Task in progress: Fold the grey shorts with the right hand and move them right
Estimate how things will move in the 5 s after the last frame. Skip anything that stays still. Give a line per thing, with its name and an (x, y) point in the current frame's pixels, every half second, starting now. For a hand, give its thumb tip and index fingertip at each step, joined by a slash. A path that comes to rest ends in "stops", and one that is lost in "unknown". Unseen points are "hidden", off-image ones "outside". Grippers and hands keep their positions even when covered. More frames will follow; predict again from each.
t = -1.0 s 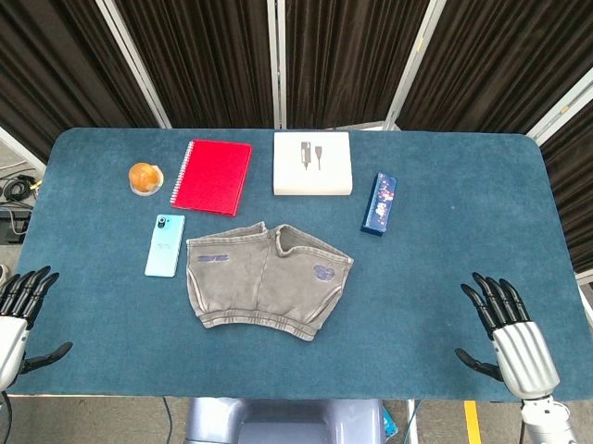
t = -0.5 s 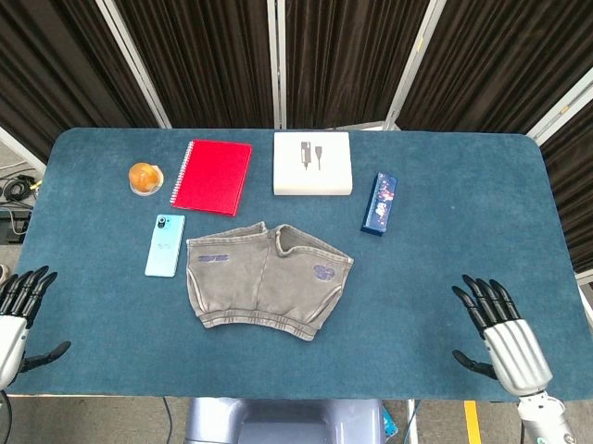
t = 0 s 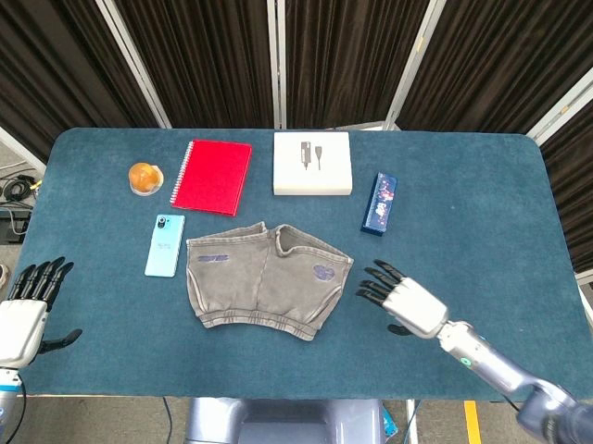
grey shorts: (267, 280) (267, 280) (267, 280) (267, 280) (270, 281) (325, 294) (371, 309) (352, 304) (345, 304) (340, 300) (337, 299)
left robot hand: (81, 331)/(73, 264) (84, 327)/(77, 259) (82, 326)/(74, 259) (82, 326)/(75, 259) (88, 325)/(82, 258) (91, 327)/(86, 259) (90, 327)/(83, 259) stops
right robot hand: (388, 327)/(357, 293) (355, 322)/(321, 294) (335, 316)/(301, 293) (322, 304)/(300, 290) (324, 297)/(313, 293) (382, 306)/(372, 302) (415, 328)/(405, 324) (352, 322)/(343, 320) (321, 326)/(313, 325) (306, 321)/(298, 319) (300, 316)/(274, 309)

